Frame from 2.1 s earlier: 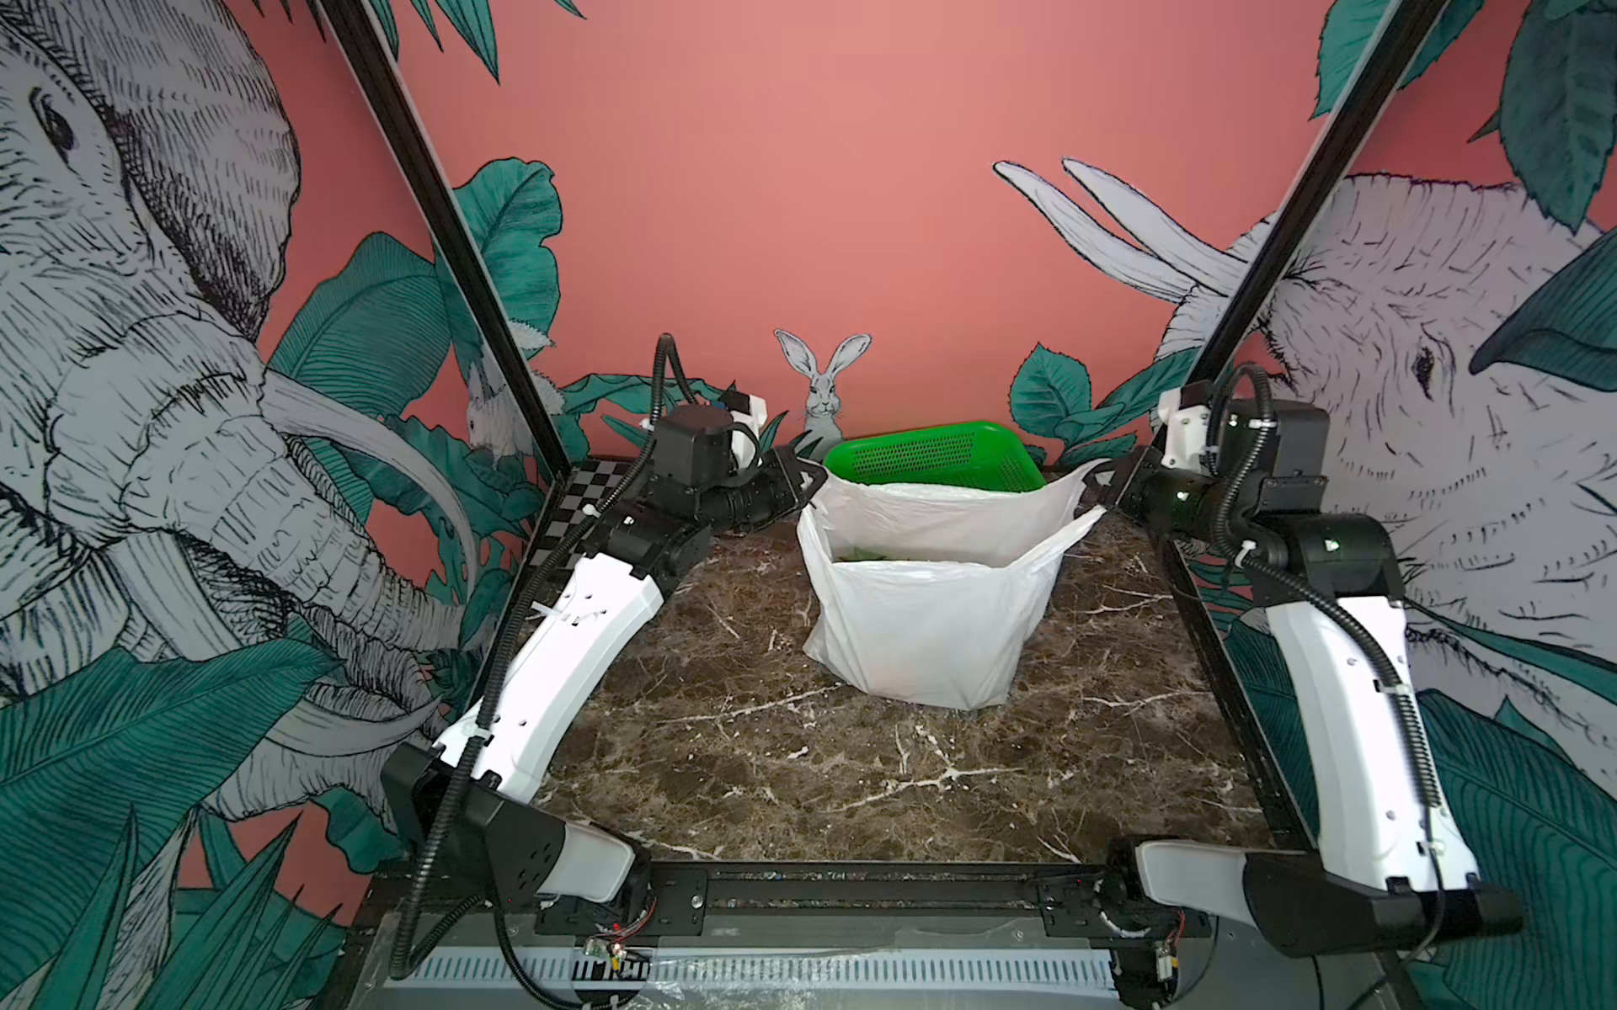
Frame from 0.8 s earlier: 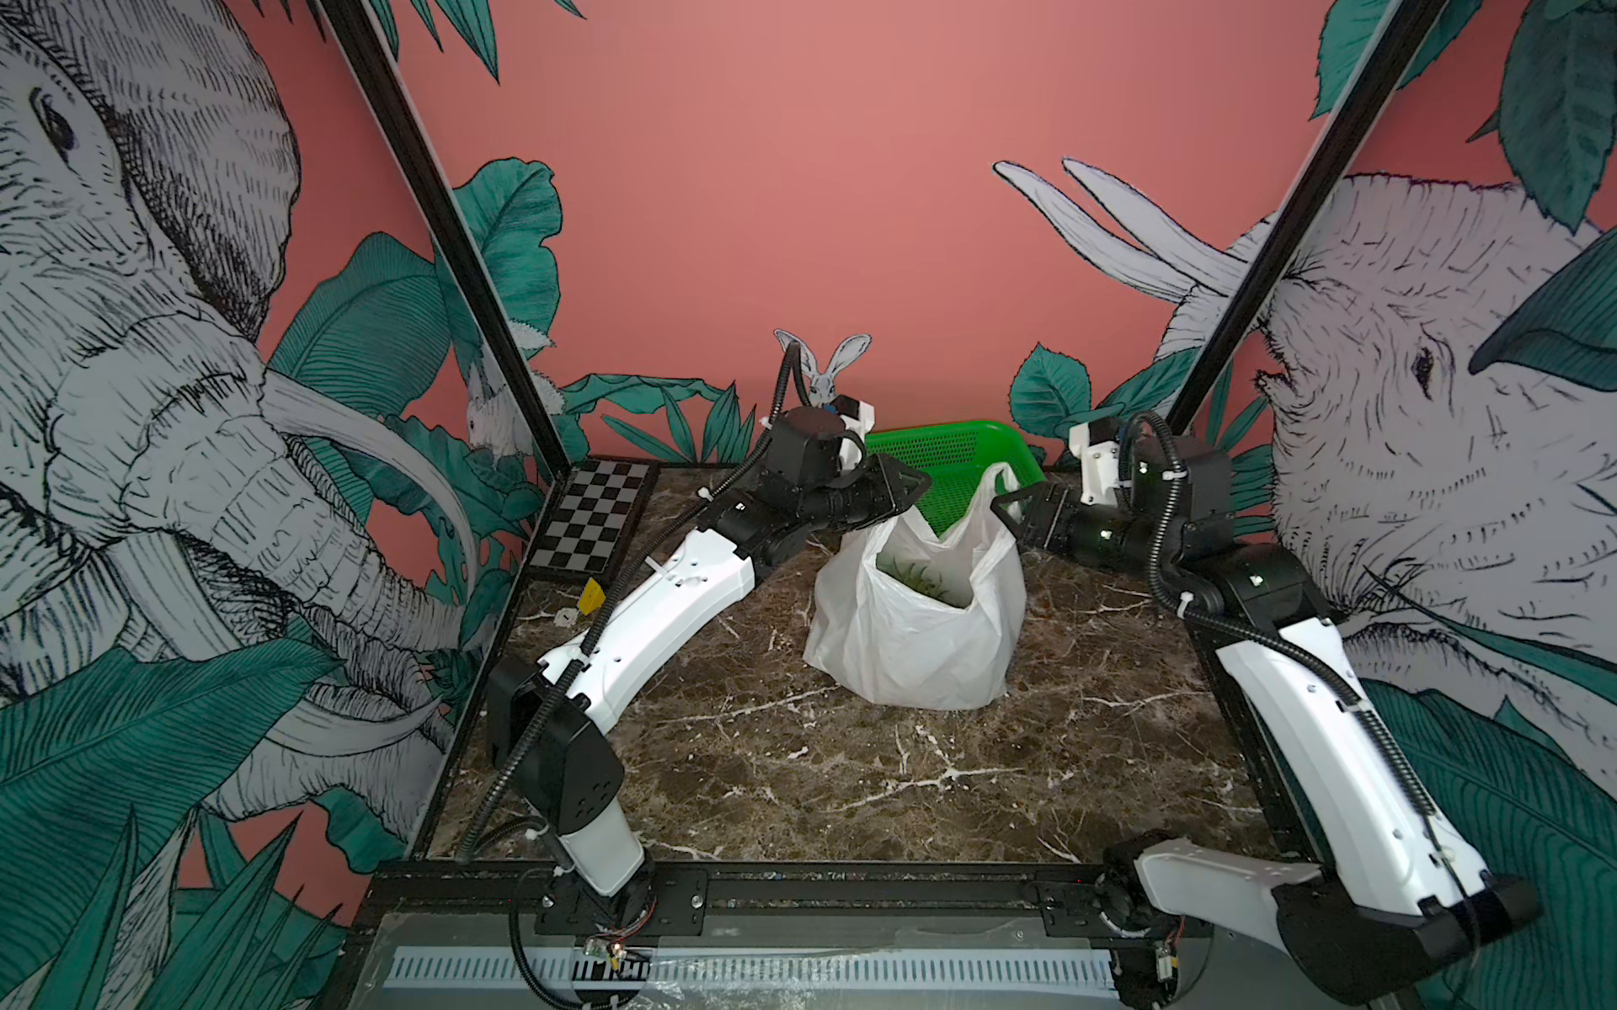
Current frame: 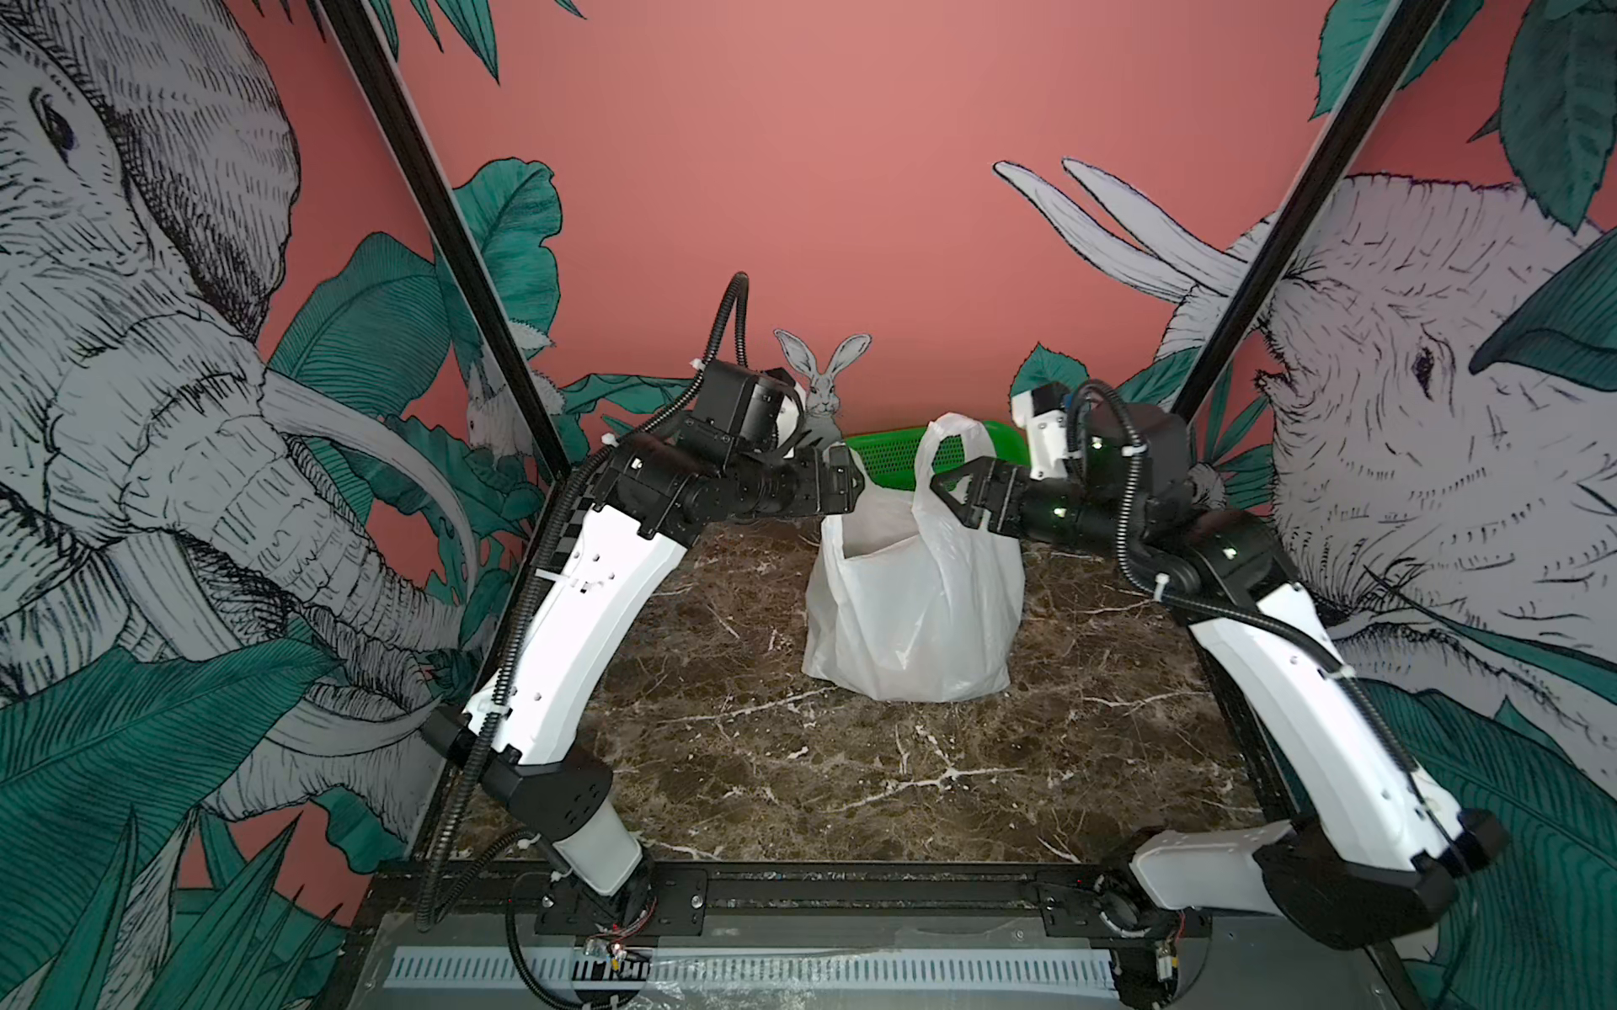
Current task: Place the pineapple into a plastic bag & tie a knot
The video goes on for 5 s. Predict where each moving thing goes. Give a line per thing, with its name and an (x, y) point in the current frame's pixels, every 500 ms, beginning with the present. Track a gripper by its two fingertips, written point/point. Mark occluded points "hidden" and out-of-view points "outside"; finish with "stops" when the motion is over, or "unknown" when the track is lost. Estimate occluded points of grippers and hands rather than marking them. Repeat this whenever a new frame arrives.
robot's left gripper: (790, 489)/(861, 483) (705, 476)/(778, 459) (720, 518)/(781, 507) (813, 477)/(858, 493) (852, 468)/(895, 490) (828, 482)/(875, 507) (851, 480)/(895, 506) (846, 476)/(891, 502) (857, 472)/(896, 503) (865, 454)/(907, 484) (883, 464)/(907, 479)
robot's right gripper: (931, 483)/(972, 492) (827, 482)/(876, 487) (837, 457)/(839, 457) (866, 448)/(868, 448) (863, 455)/(865, 455) (878, 445)/(880, 445) (878, 445)/(880, 445) (877, 445)/(879, 445) (880, 443)/(881, 444) (876, 445)/(878, 445) (889, 420)/(932, 430)

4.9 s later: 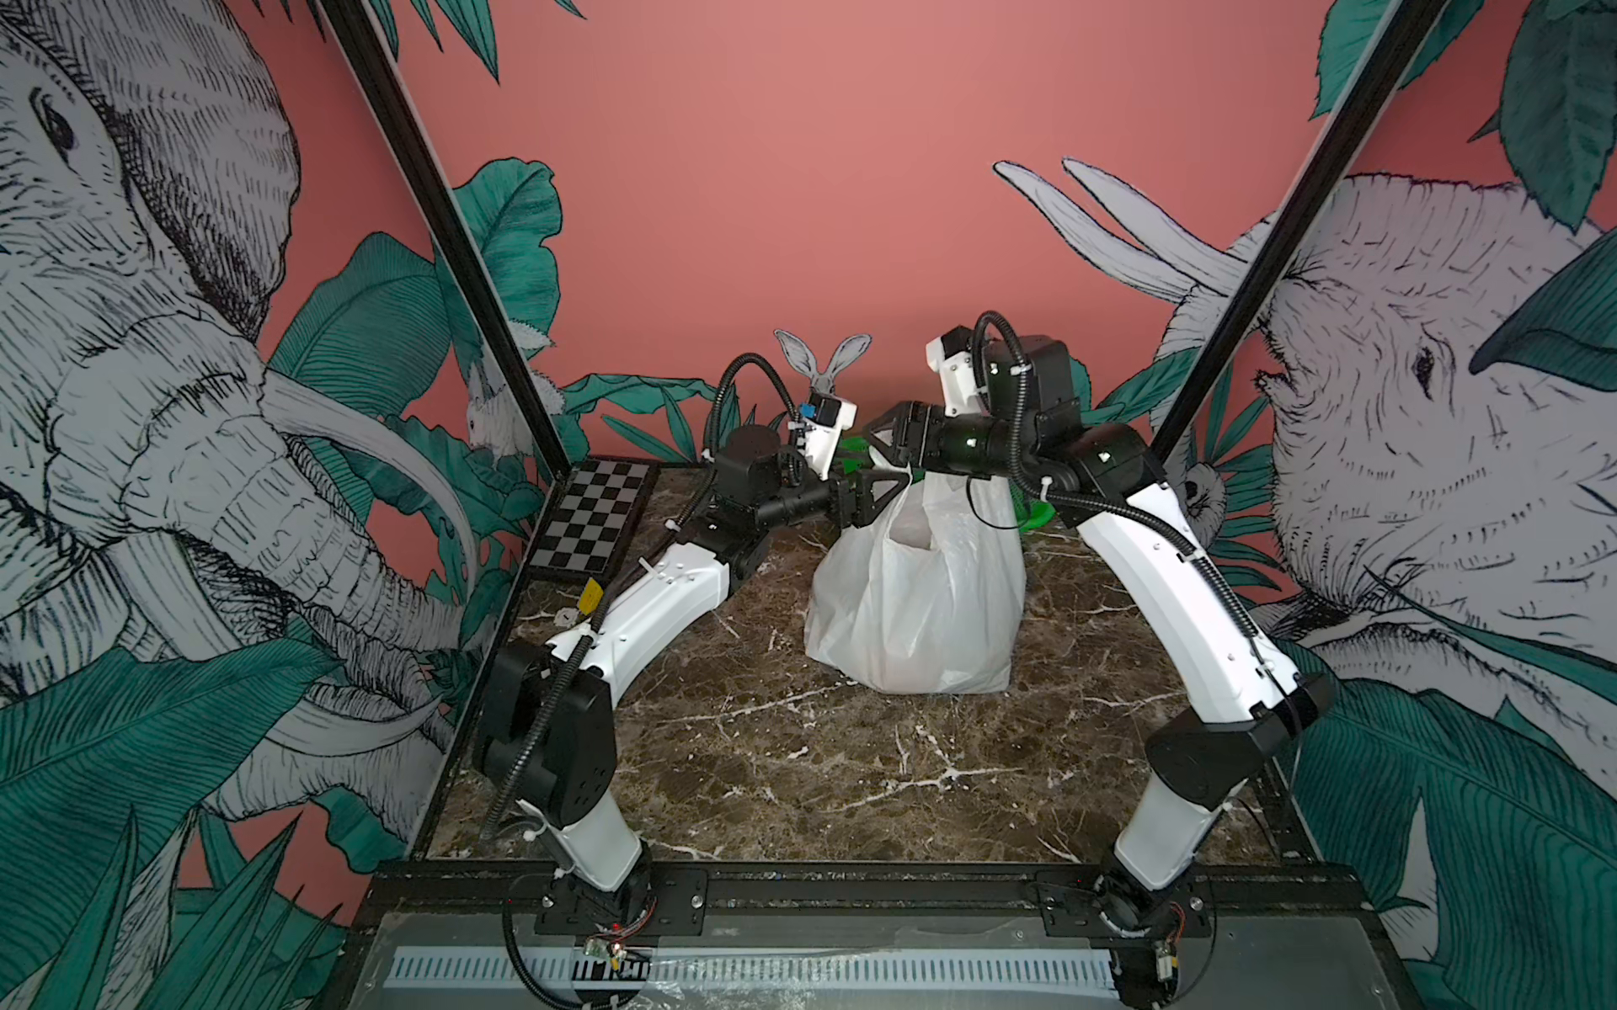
robot's left gripper: (880, 461)/(908, 480) (893, 467)/(894, 468) (887, 475)/(889, 476) (886, 478)/(887, 478) (878, 462)/(879, 463) (889, 468)/(889, 469) stops
robot's right gripper: (868, 429)/(906, 436) (976, 433)/(1035, 449) (944, 432)/(999, 441) (936, 427)/(948, 429) (988, 435)/(990, 435) (966, 483)/(967, 483) (985, 479)/(1023, 487) (936, 472)/(979, 482) (915, 448)/(938, 455) (968, 462)/(969, 462) (885, 535)/(886, 535)

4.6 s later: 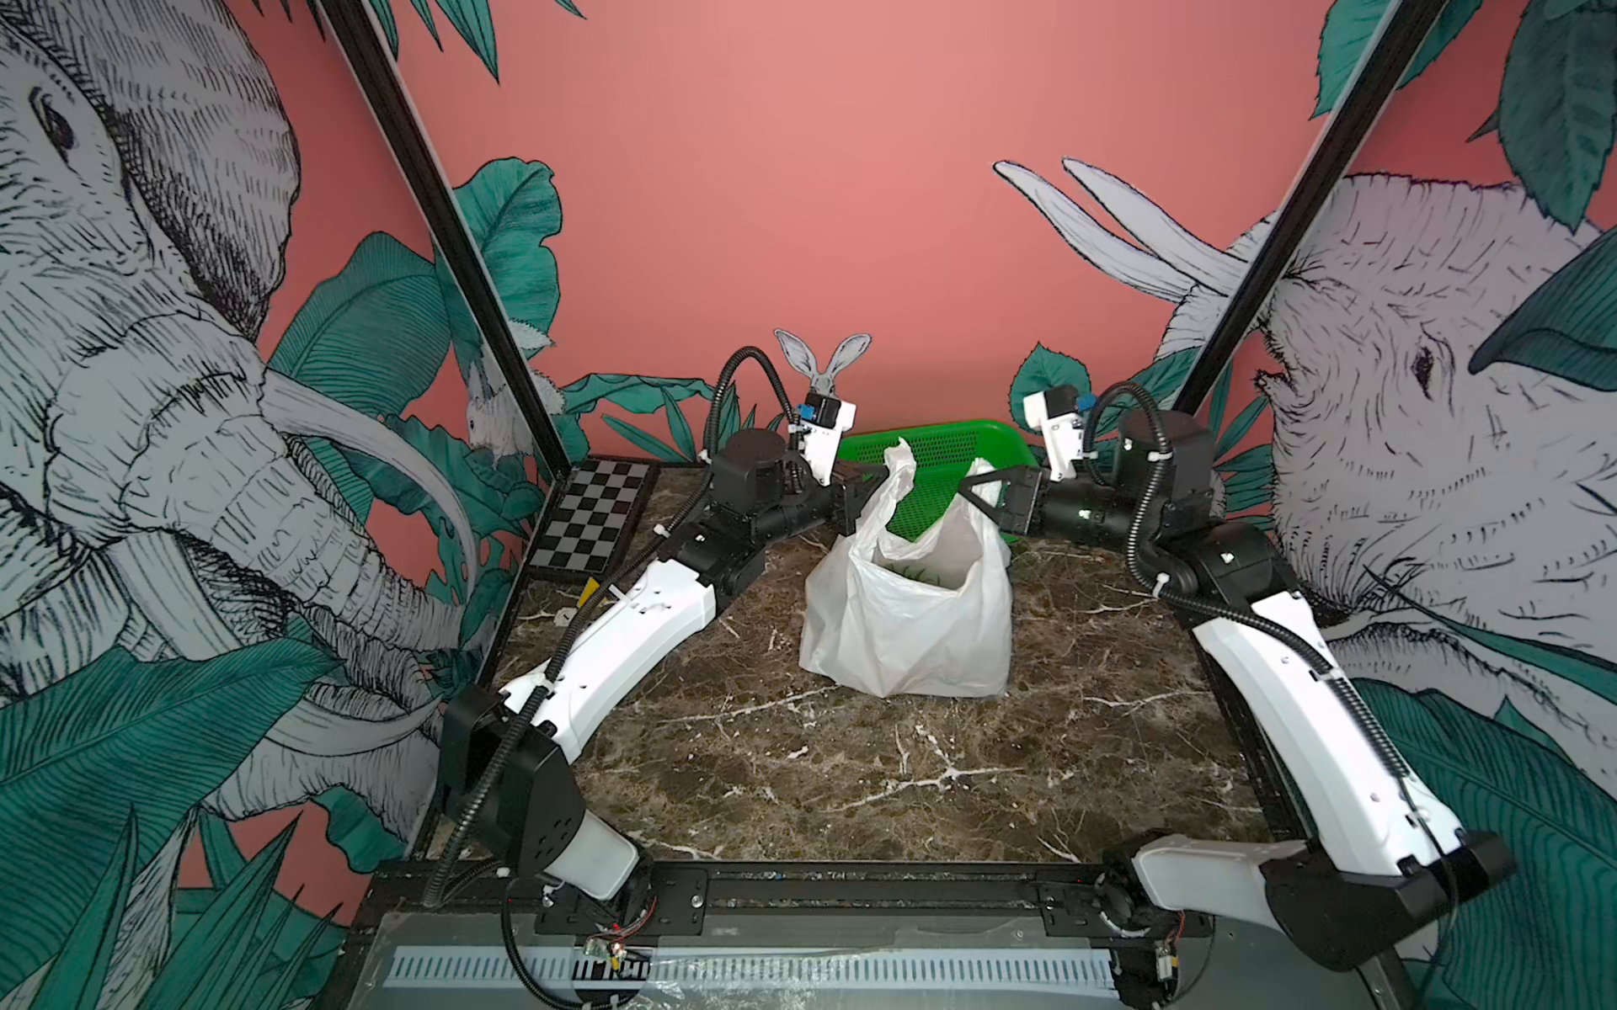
robot's left gripper: (887, 472)/(889, 472) (894, 476)/(895, 477) (886, 475)/(887, 475) (890, 477)/(891, 477) (894, 472)/(895, 472) (899, 472)/(900, 473) (869, 464)/(904, 482) (916, 503)/(953, 525) (933, 485)/(962, 500) (944, 496)/(946, 496) (923, 494)/(924, 494)
robot's right gripper: (957, 487)/(958, 487) (867, 537)/(868, 537) (855, 538)/(878, 535) (908, 535)/(938, 527) (915, 478)/(949, 477) (894, 454)/(911, 456) (901, 438)/(903, 438) (897, 433)/(900, 434) (895, 435)/(900, 436) (897, 422)/(901, 423) (915, 435)/(917, 435)

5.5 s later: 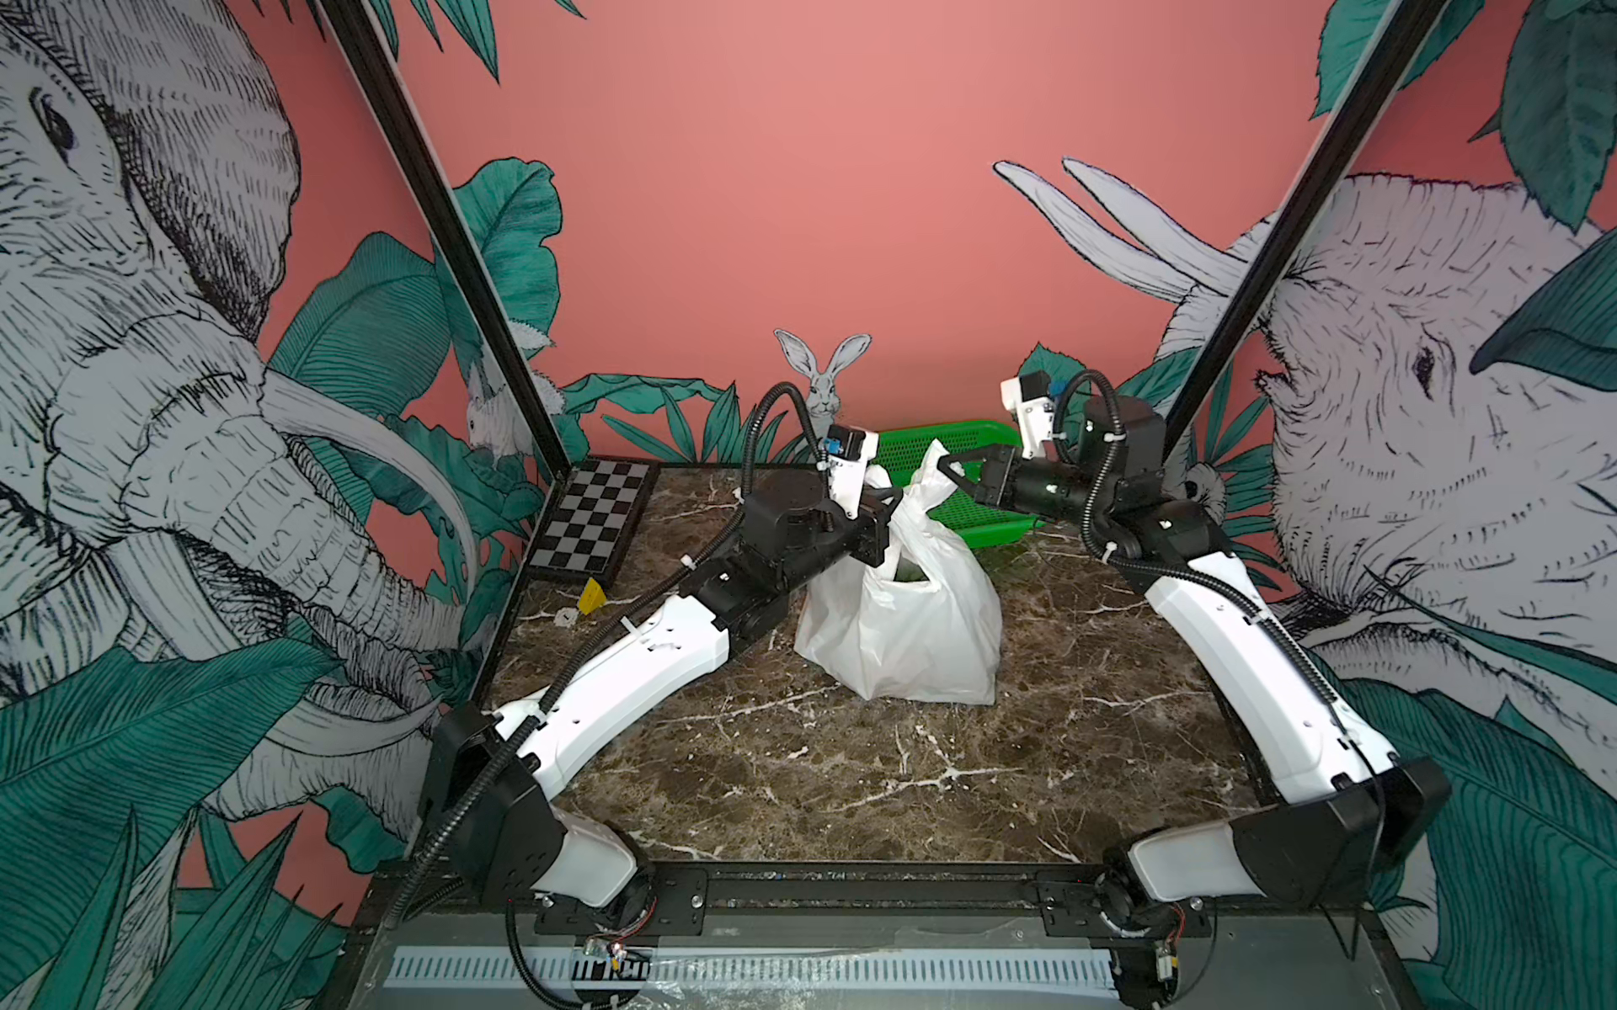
robot's left gripper: (896, 489)/(898, 490) (884, 486)/(912, 498) (836, 481)/(886, 504) (815, 538)/(864, 570) (849, 534)/(896, 565) (857, 519)/(899, 551) (861, 534)/(897, 567) (873, 513)/(911, 544) (894, 523)/(922, 551) (914, 540)/(917, 542) (904, 518)/(905, 519)
robot's right gripper: (939, 463)/(941, 463) (929, 487)/(930, 488) (931, 488)/(932, 488) (933, 492)/(933, 493) (933, 495)/(934, 495) (933, 500)/(935, 500) (934, 501)/(935, 502) (933, 502)/(934, 502) (934, 507)/(935, 507) (935, 505)/(936, 505) (923, 537)/(924, 537)

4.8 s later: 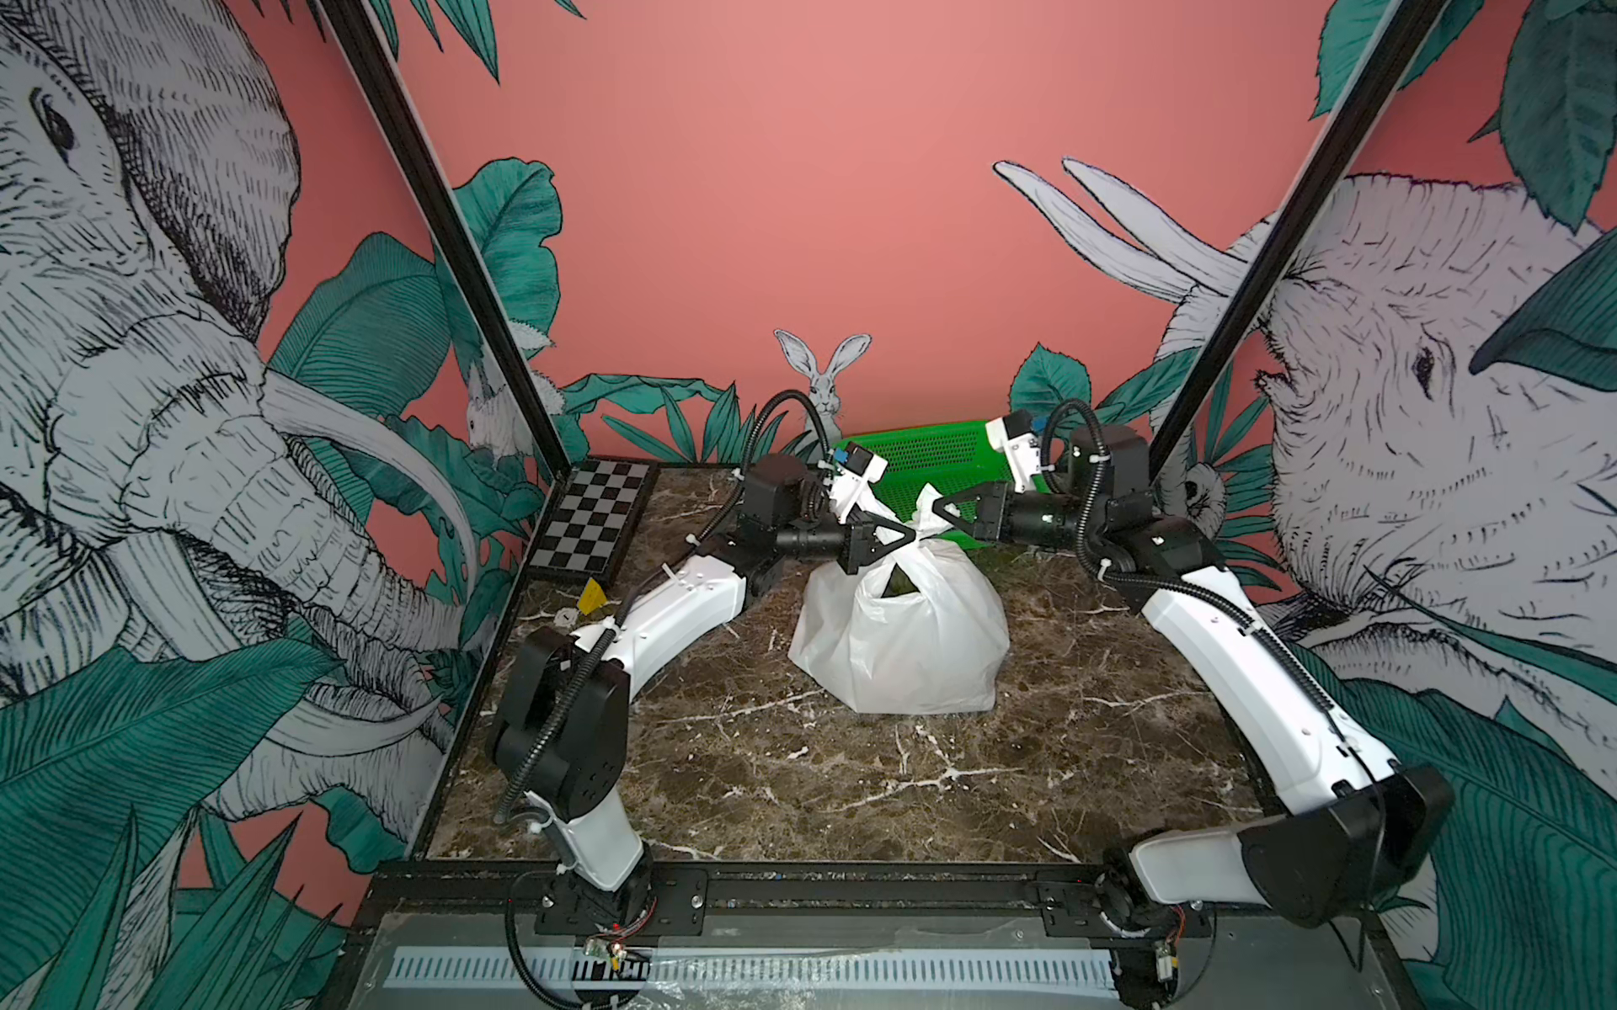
robot's right gripper: (934, 506)/(935, 506) (899, 577)/(900, 577) (924, 581)/(946, 581) (944, 486)/(963, 497) (922, 517)/(942, 524) (917, 543)/(927, 548) (910, 551)/(931, 562) (909, 506)/(936, 514) (924, 536)/(929, 537) (916, 545)/(933, 549) (923, 549)/(924, 550)

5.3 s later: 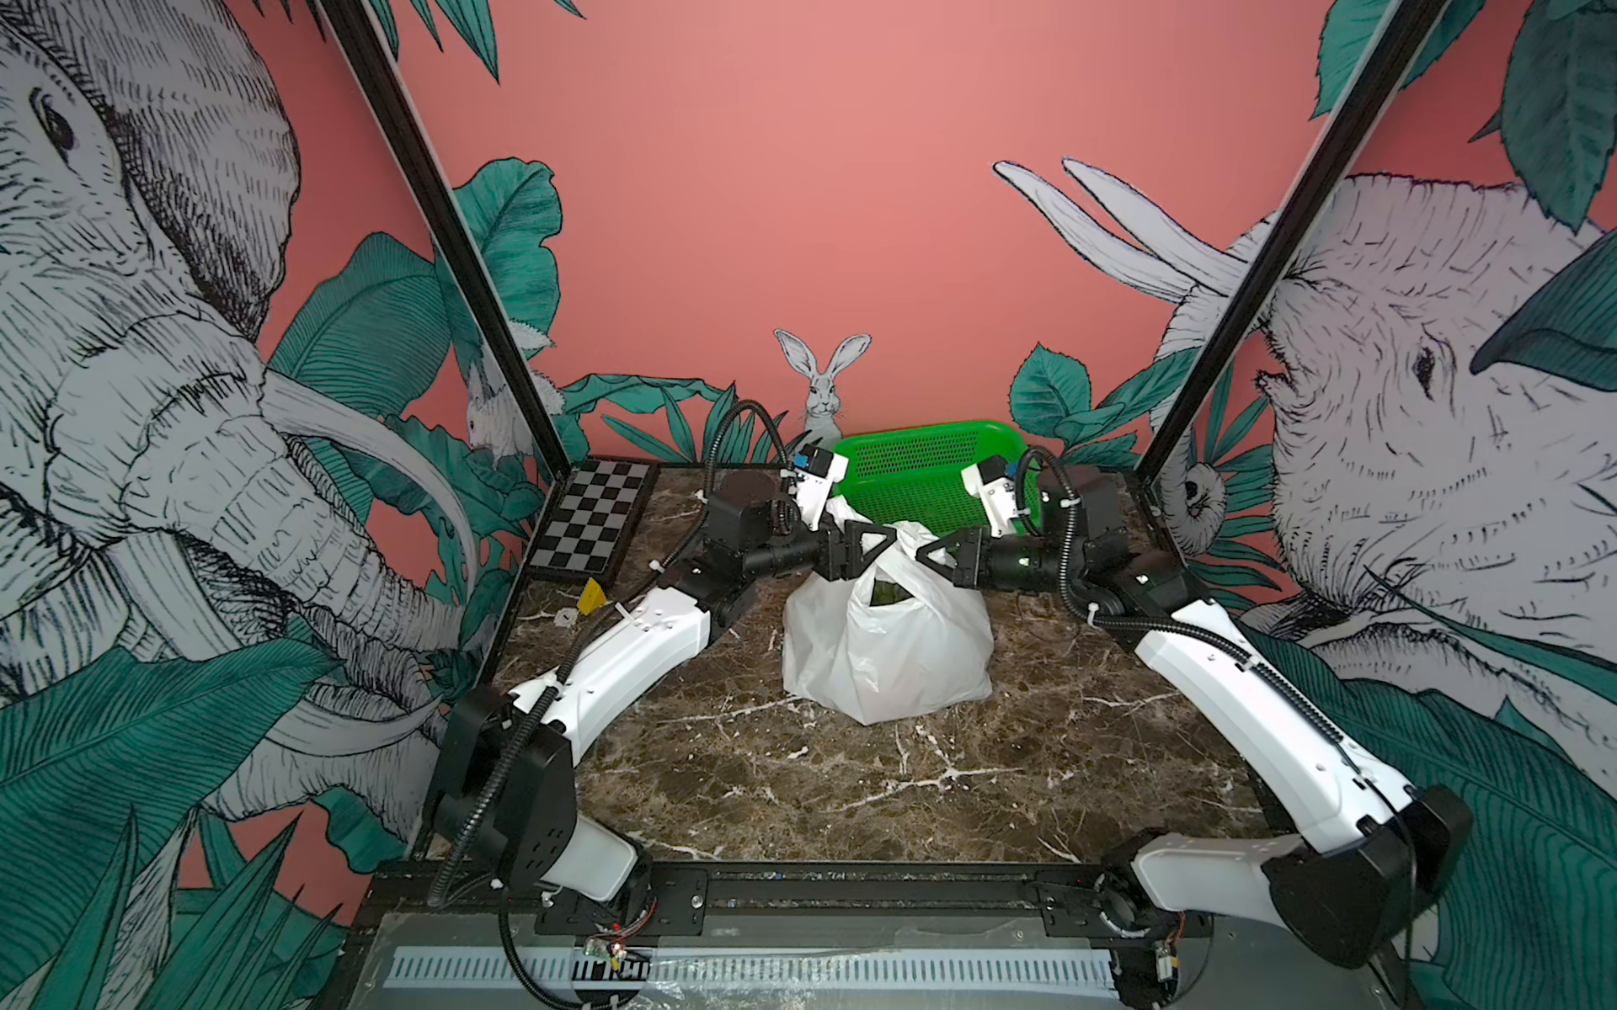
robot's left gripper: (868, 521)/(895, 536) (873, 517)/(900, 531) (870, 559)/(898, 576) (878, 580)/(899, 593) (884, 603)/(893, 609) (885, 604)/(885, 604) (888, 578)/(889, 579) (888, 573)/(889, 574) (877, 560)/(878, 561) stops
robot's right gripper: (916, 555)/(918, 555) (915, 596)/(916, 596) (910, 606)/(911, 606) (903, 637)/(904, 637) (895, 644)/(897, 644) (906, 636)/(936, 626) (882, 593)/(915, 588) (891, 601)/(925, 596) (881, 561)/(902, 597) (868, 535)/(884, 574) (853, 566)/(866, 605)

